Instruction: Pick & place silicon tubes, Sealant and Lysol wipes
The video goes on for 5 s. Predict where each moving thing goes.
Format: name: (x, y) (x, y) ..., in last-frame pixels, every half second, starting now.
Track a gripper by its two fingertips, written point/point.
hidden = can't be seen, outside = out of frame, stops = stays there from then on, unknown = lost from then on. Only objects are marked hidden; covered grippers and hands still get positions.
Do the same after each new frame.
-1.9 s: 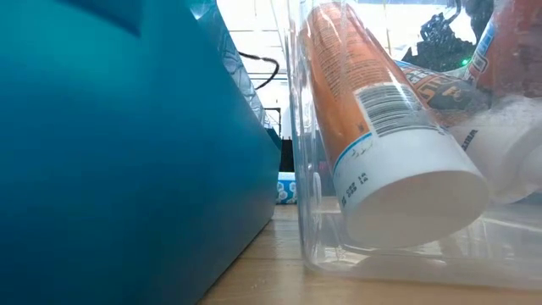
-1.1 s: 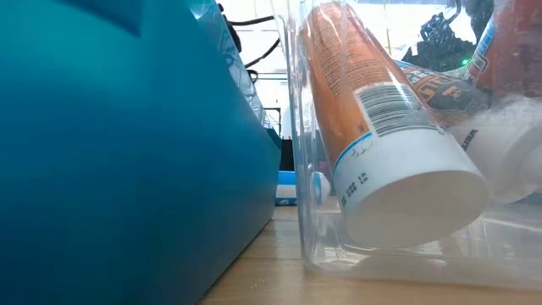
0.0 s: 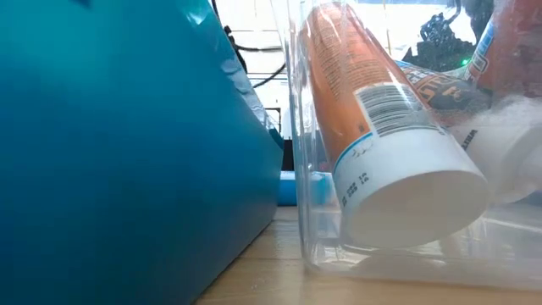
blue and white wipes canister: (289, 188) (281, 187) (277, 187) stops

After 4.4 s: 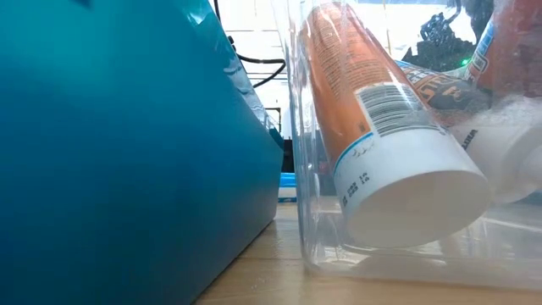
blue and white wipes canister: (276, 187) (276, 187) (276, 187) (276, 187) (276, 187) (276, 187) (276, 187) (271, 160) (251, 54) (229, 9) (224, 34)
black robot gripper: (258, 193)/(264, 191) (258, 193)/(264, 191) (258, 193)/(264, 191) (258, 193)/(264, 191) (258, 193)/(264, 191) (258, 193)/(264, 191) (258, 192)/(264, 190) (255, 168)/(261, 166) (239, 67)/(246, 69) (212, 17)/(220, 20) outside

